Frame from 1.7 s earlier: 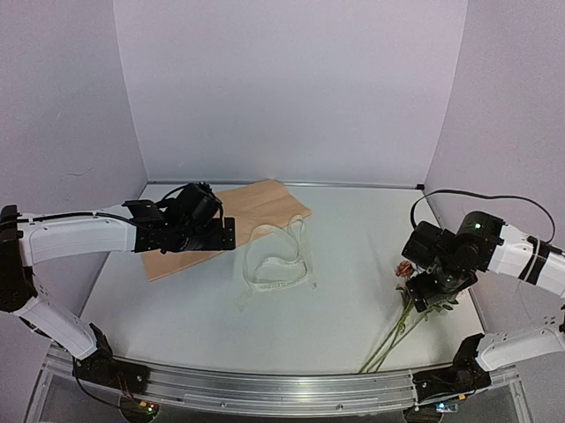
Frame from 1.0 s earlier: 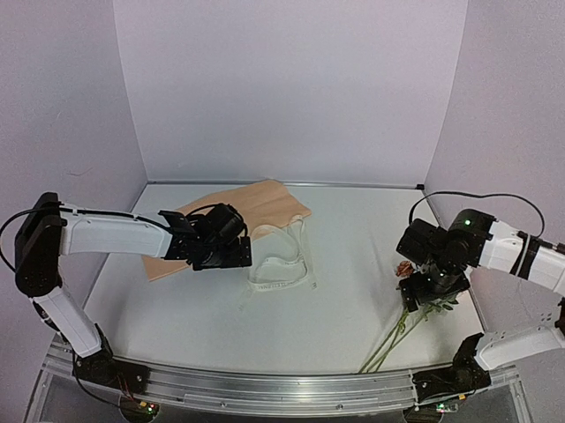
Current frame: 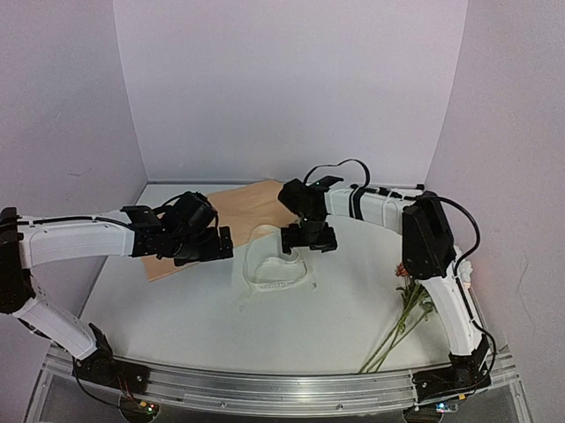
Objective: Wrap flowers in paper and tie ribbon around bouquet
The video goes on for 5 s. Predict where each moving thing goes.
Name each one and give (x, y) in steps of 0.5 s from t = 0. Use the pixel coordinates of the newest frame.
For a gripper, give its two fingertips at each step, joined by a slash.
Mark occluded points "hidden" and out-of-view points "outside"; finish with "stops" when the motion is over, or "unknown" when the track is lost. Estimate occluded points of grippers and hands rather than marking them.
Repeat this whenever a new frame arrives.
cream ribbon: (277, 259) (278, 264) (309, 257) (364, 237) (389, 227) (391, 230) (393, 232) stops
peach wrapping paper: (222, 225) (222, 225) (222, 225) (222, 225) (223, 224) (226, 223) (228, 221) (236, 228) (234, 237) (243, 251) (243, 251)
left gripper: (231, 256)/(228, 227) (227, 254)/(223, 225) (224, 250)/(219, 222) (217, 238)/(212, 211) (200, 231)/(196, 209) (179, 245)/(179, 228) (158, 258)/(161, 247) (169, 269)/(173, 260) (168, 281)/(171, 271) (197, 304)/(198, 297) (179, 275)/(194, 264)
right gripper: (287, 252)/(327, 251) (300, 259)/(319, 259) (339, 251)/(345, 252) (393, 224)/(398, 225) (413, 209)/(422, 212) (407, 213)/(425, 222) (400, 217)/(428, 233) (401, 231)/(431, 241) (397, 233)/(422, 241) (340, 250)/(368, 255) (306, 255)/(333, 265)

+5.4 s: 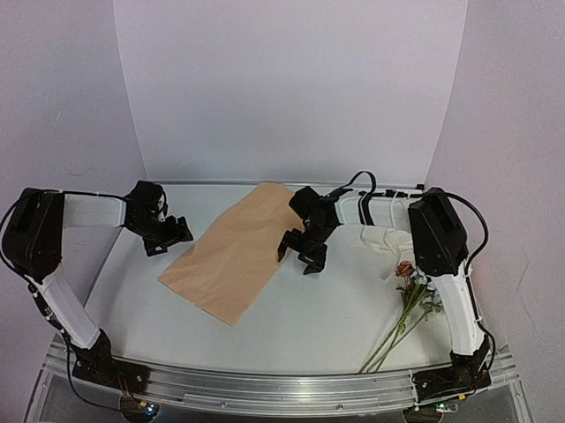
peach wrapping paper: (243, 251) (243, 251) (243, 252) (243, 253) (244, 258) (244, 265) (244, 273) (238, 277) (228, 280) stops
left gripper: (165, 251)/(192, 238) (191, 236)/(210, 227) (213, 222)/(225, 218) (216, 218)/(222, 215) (219, 217)/(224, 214) (222, 218)/(227, 215) (226, 219)/(231, 216) (257, 243)/(262, 239) (302, 278)/(307, 273) (304, 271)/(308, 267) (304, 273)/(308, 269)
right gripper: (279, 260)/(305, 273) (274, 255)/(298, 269) (269, 251)/(292, 265) (269, 250)/(289, 263) (272, 245)/(293, 258) (277, 237)/(302, 252) (282, 230)/(311, 245) (296, 241)/(320, 258) (314, 261)/(328, 282) (323, 246)/(343, 269) (319, 231)/(335, 254)

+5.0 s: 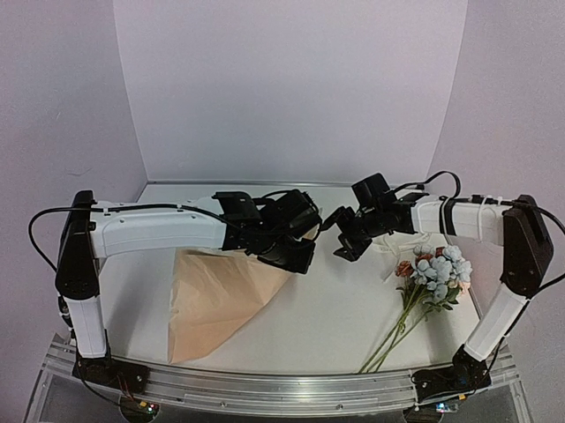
peach wrapping paper: (230, 281) (228, 281) (227, 281) (237, 279) (268, 293) (290, 304) (305, 312) (305, 330) (301, 342) (300, 342) (280, 312)
left gripper: (304, 273)/(308, 269) (301, 273)/(305, 268) (298, 272)/(302, 267) (275, 253)/(279, 245) (245, 235)/(253, 223) (248, 242)/(259, 232) (273, 255)/(284, 250) (278, 276)/(289, 275) (262, 298)/(275, 299) (267, 304)/(275, 304) (239, 275)/(245, 274)
right gripper: (319, 230)/(335, 253) (314, 231)/(325, 248) (309, 232)/(316, 243) (300, 209)/(304, 212) (299, 202)/(303, 205) (318, 221)/(322, 223) (343, 234)/(346, 237) (355, 255)/(358, 257) (381, 292)/(385, 295) (391, 298)/(395, 302) (381, 301)/(386, 304)

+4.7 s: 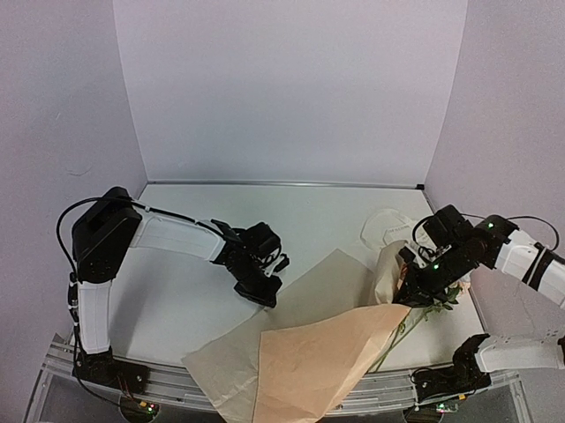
peach wrapping paper: (299, 342) (271, 297) (254, 272) (255, 265) (262, 258) (263, 257) (263, 257) (263, 257) (263, 257) (264, 267) (266, 276)
left gripper: (269, 307)/(275, 306) (224, 260)/(230, 258) (199, 233)/(205, 231) (198, 228)/(204, 227) (201, 224)/(206, 223) (204, 224)/(209, 223) (205, 224)/(210, 223) (205, 223)/(210, 222) (205, 222)/(210, 221) (203, 218)/(216, 219) (207, 214)/(225, 216)
right gripper: (395, 300)/(398, 304) (374, 301)/(380, 304) (358, 304)/(370, 306) (340, 300)/(362, 301) (302, 266)/(329, 276) (292, 267)/(325, 280) (298, 284)/(326, 299) (307, 302)/(325, 320) (315, 321)/(323, 342) (347, 320)/(347, 315) (380, 313)/(384, 292)

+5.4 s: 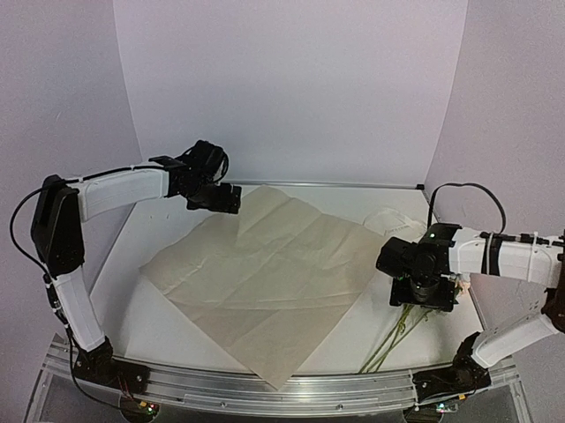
bunch of artificial flowers: (425, 293) (424, 293) (418, 294) (415, 287) (404, 264) (404, 247) (414, 235) (399, 230) (391, 229) (356, 219) (320, 210)
left gripper: (224, 211)/(238, 211) (236, 261)/(247, 257) (239, 281)/(250, 278) (237, 286)/(247, 284) (237, 288)/(247, 285) (235, 289)/(244, 287) (231, 288)/(239, 286) (219, 244)/(229, 242) (210, 237)/(222, 236) stops
right gripper: (393, 305)/(424, 308) (387, 307)/(423, 320) (399, 310)/(410, 316) (404, 311)/(410, 314) (401, 279)/(409, 281) (407, 259)/(415, 260) (419, 249)/(427, 250) (405, 243)/(413, 244) (397, 242)/(405, 243) (361, 233)/(368, 234) (324, 224)/(331, 225)

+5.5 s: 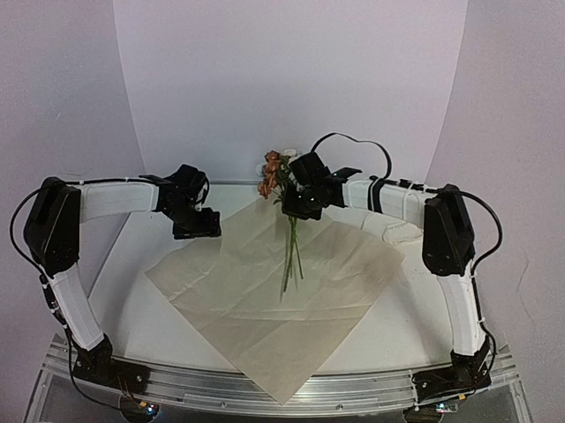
peach wrapping paper: (276, 286) (276, 286) (276, 286) (276, 286) (276, 286) (276, 286) (276, 282) (276, 279) (276, 274) (276, 269) (275, 265)
bunch of artificial flowers: (287, 201) (277, 220) (272, 231) stops
left gripper: (209, 236)/(221, 234) (207, 259)/(218, 257) (207, 271)/(217, 269) (207, 268)/(217, 266) (207, 260)/(217, 257) (207, 252)/(217, 250) (207, 250)/(216, 247) (206, 247)/(216, 245) (215, 261)/(225, 258) (228, 278)/(238, 275) (237, 293)/(248, 289)
right gripper: (290, 215)/(297, 217) (277, 235)/(285, 237) (270, 237)/(286, 243) (280, 249)/(303, 260) (312, 313)/(329, 324) (337, 365)/(347, 376) (329, 366)/(336, 374) (321, 366)/(325, 371) (308, 339)/(312, 343) (294, 304)/(299, 308) (282, 276)/(288, 279)

